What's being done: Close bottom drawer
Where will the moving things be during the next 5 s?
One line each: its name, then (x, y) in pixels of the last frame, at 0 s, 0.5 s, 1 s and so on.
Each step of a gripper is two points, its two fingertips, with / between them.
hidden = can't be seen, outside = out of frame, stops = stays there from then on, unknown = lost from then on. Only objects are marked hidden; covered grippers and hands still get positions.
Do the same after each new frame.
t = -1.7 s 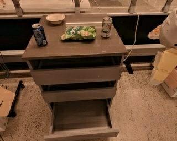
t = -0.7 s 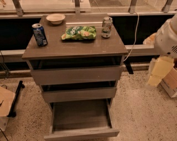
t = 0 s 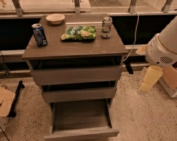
robot gripper with yellow fingers: (141, 93)/(136, 52) (133, 94)/(131, 71) (129, 95)/(128, 84) (127, 98)/(126, 93) (123, 106)/(123, 103) (121, 109)/(120, 106) (118, 112)/(118, 109) (117, 119)/(117, 116) (116, 124)/(116, 121) (114, 127)/(113, 125) (112, 131)/(111, 128)

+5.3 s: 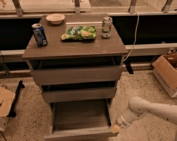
gray wooden drawer: (81, 118) (81, 118) (81, 118) (81, 118) (81, 116) (81, 115) (81, 112) (81, 108) (80, 103) (80, 101) (80, 100)
robot gripper with yellow fingers: (111, 131)/(111, 129) (110, 135)/(110, 132) (110, 137)/(109, 135) (109, 138)/(108, 136) (108, 139)/(107, 137) (108, 139)/(106, 137) (106, 137)/(105, 135) (104, 131)/(103, 129) (102, 129)/(101, 127) (100, 124)/(99, 122) (95, 116)/(94, 114)

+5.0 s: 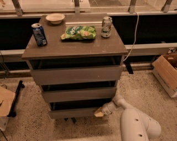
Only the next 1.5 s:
robot gripper with yellow fingers: (95, 116)/(94, 114) (95, 117)/(94, 114) (94, 118)/(94, 114) (93, 119)/(94, 113)

